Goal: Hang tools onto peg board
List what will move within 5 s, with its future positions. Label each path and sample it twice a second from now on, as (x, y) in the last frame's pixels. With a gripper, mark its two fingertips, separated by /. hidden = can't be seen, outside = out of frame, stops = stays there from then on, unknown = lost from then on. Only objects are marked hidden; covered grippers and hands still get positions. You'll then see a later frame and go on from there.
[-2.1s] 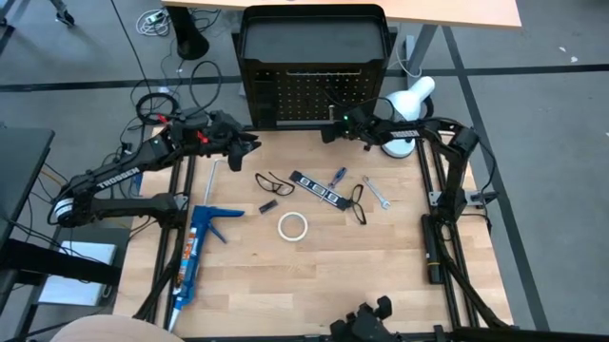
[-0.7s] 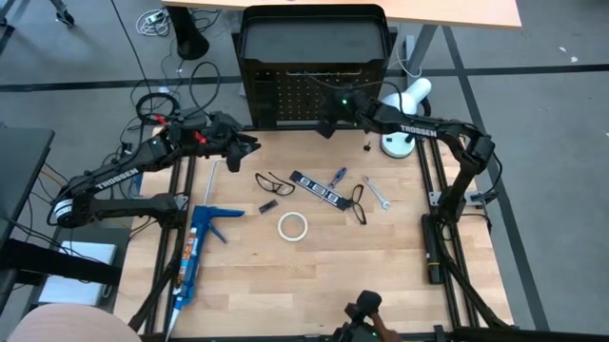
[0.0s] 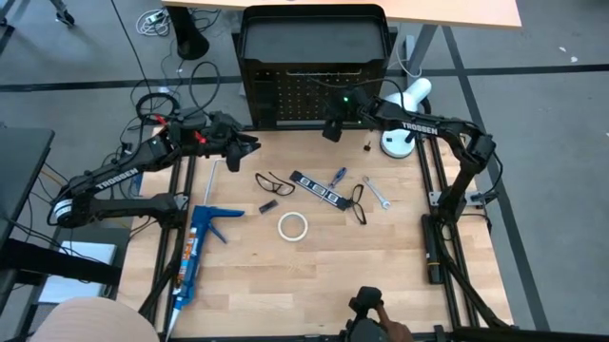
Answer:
robot's right gripper: (322, 116)/(327, 105) (319, 113)/(324, 102) (322, 116)/(326, 105) (323, 118)/(326, 106) (326, 117)/(328, 105) (333, 118)/(334, 108) (341, 130)/(340, 120) (317, 149)/(321, 144) (322, 138)/(328, 135) (327, 123)/(339, 119) (323, 121)/(335, 115)

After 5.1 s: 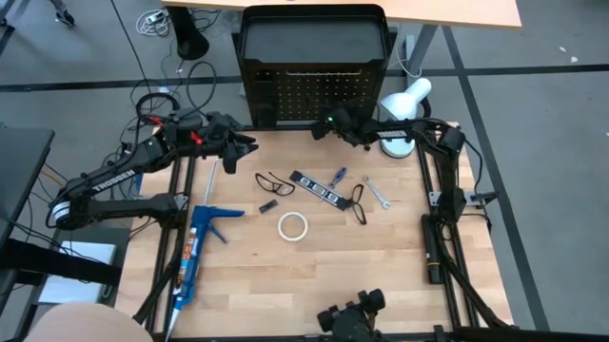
robot's right gripper: (323, 119)/(335, 115) (326, 116)/(334, 114) (329, 116)/(331, 115) (328, 119)/(330, 118) (328, 125)/(330, 125) (335, 122)/(336, 122) (333, 124)/(334, 124) (333, 123)/(333, 123) (335, 121)/(336, 120) (338, 120)/(338, 119) (322, 140)/(322, 140)

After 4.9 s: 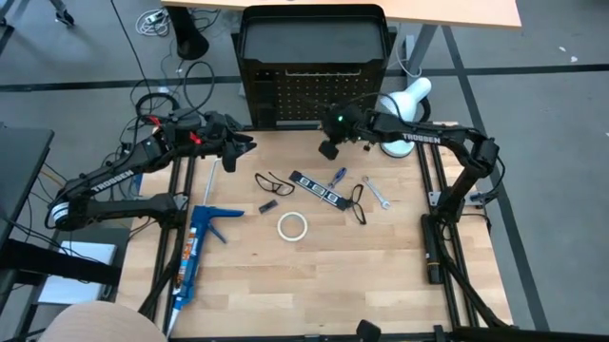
small silver wrench: (333, 114) (333, 114) (335, 114) (334, 114) (334, 114) (334, 114) (334, 114) (333, 115) (331, 116) (338, 130) (360, 163)
small black peg: (334, 105) (334, 105) (334, 105) (334, 105) (334, 105) (334, 105) (334, 105) (334, 106) (333, 107) (331, 116) (326, 139)
robot's right gripper: (323, 134)/(323, 134) (319, 147)/(321, 146) (328, 132)/(336, 130) (331, 128)/(341, 124) (326, 125)/(336, 121) (329, 124)/(337, 122) (334, 122)/(335, 122) (330, 123)/(331, 123) (323, 130)/(324, 130) (313, 139)/(314, 139) (341, 161)/(342, 161)

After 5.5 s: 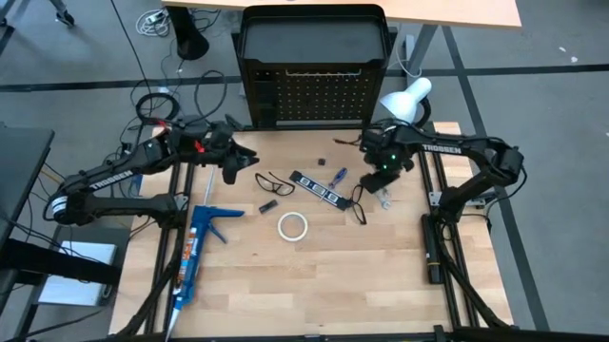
robot's left gripper: (257, 154)/(259, 160) (250, 151)/(253, 158) (249, 157)/(251, 164) (230, 160)/(231, 167) (232, 169)/(232, 175) (240, 170)/(240, 176) (244, 175)/(245, 181) (243, 184)/(245, 189) (245, 190)/(247, 195) (245, 188)/(247, 193) (239, 181)/(239, 187)
robot's right gripper: (379, 187)/(380, 187) (386, 205)/(387, 205) (353, 187)/(355, 185) (338, 187)/(338, 187) (349, 209)/(350, 208) (350, 210)/(350, 209) (351, 204)/(351, 203) (357, 204)/(357, 203) (358, 202)/(358, 201) (374, 190)/(373, 189) (382, 189)/(382, 188)

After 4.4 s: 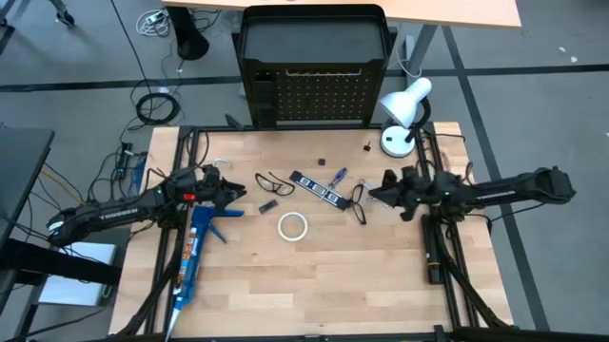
robot's right gripper: (368, 194)/(367, 193) (385, 187)/(384, 186) (377, 194)/(377, 193) (381, 187)/(380, 186) stops

